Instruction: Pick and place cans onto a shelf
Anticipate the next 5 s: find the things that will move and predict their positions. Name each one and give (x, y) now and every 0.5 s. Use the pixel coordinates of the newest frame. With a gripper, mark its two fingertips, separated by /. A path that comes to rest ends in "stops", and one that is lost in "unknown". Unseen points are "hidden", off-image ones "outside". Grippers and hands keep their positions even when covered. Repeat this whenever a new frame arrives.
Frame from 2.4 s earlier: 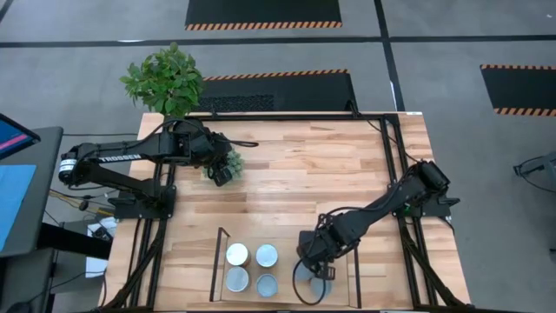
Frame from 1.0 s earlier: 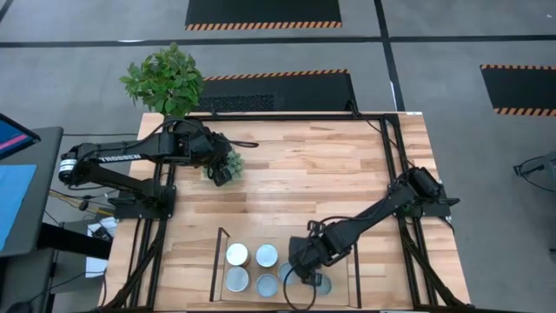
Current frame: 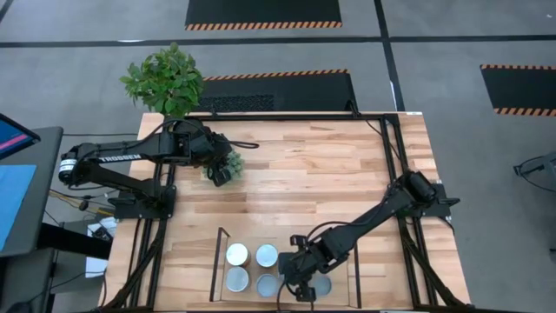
silver tin can: (291, 273) hidden hidden hidden hidden hidden hidden (295, 256) stops
robot's right gripper: (289, 277)/(289, 276) (287, 278)/(287, 278) (288, 279)/(288, 278) (292, 274)/(292, 273) (294, 260)/(294, 260) (294, 258)/(295, 258) (294, 259)/(294, 258) (304, 251)/(305, 251) (311, 274)/(311, 274) (321, 290)/(322, 289) (321, 287)/(321, 287)

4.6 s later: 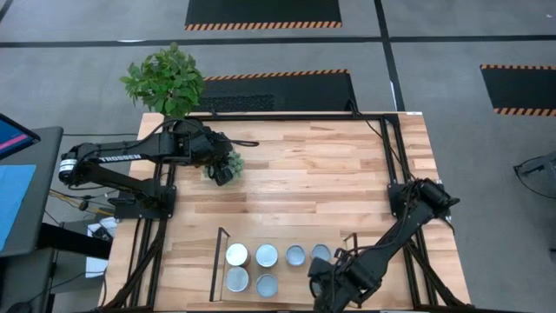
silver tin can: (321, 284) hidden hidden hidden (311, 284) (303, 284) (299, 285) stops
robot's left gripper: (229, 155)/(230, 158) (228, 155)/(230, 158) (228, 156)/(229, 159) (228, 156)/(229, 159) (228, 155)/(229, 159) (228, 156)/(229, 159) (227, 157)/(229, 160) (227, 157)/(229, 160) (228, 157)/(229, 160) (228, 157)/(229, 160) (229, 138)/(230, 141)
robot's right gripper: (323, 286)/(323, 286) (320, 285)/(320, 285) (309, 285)/(309, 284) (298, 280)/(298, 280) (310, 280)/(310, 280) (302, 285)/(302, 284) (295, 284)/(295, 284) (292, 285)/(293, 284) (291, 286)/(291, 285) (300, 228)/(300, 227) (300, 173)/(301, 171)

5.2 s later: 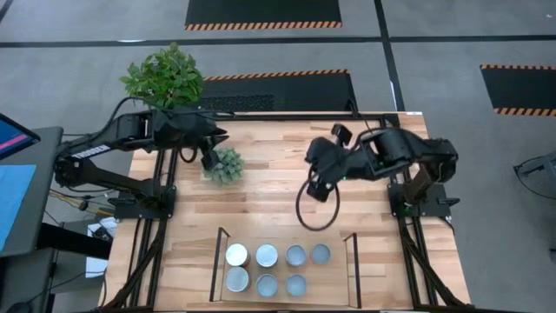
robot's left gripper: (226, 133)/(228, 136) (224, 138)/(225, 141) (222, 148)/(222, 151) (221, 155)/(222, 158) (217, 165)/(218, 168) (213, 169)/(214, 172) (215, 165)/(215, 167) (218, 173)/(218, 176) (220, 180)/(220, 182) stops
robot's right gripper: (305, 162)/(306, 160) (313, 154)/(314, 152) (312, 161)/(312, 159) (315, 182)/(315, 181) (325, 185)/(326, 184) (331, 178)/(331, 177) (335, 176)/(336, 174) stops

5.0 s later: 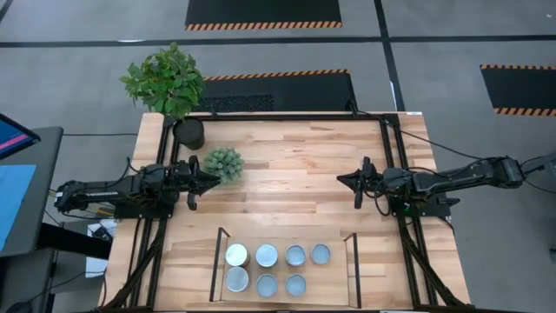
robot's left gripper: (220, 180)/(220, 182) (220, 180)/(220, 182) (220, 180)/(220, 182) (220, 180)/(220, 182) (220, 180)/(220, 182) (220, 180)/(220, 182) (220, 187)/(220, 190) (221, 198)/(221, 201) (223, 211)/(222, 214) (225, 218)/(224, 222) (227, 225)/(226, 229)

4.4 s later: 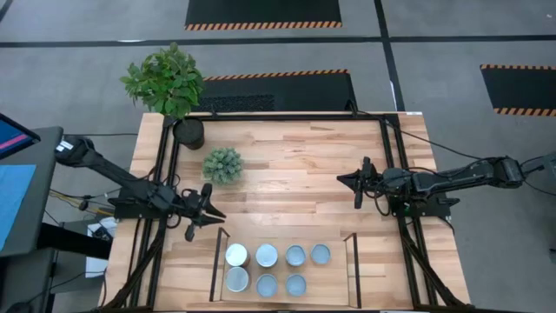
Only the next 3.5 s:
robot's left gripper: (225, 217)/(224, 221) (227, 224)/(226, 228) (227, 227)/(226, 230) (229, 199)/(229, 203) (219, 184)/(218, 187) stops

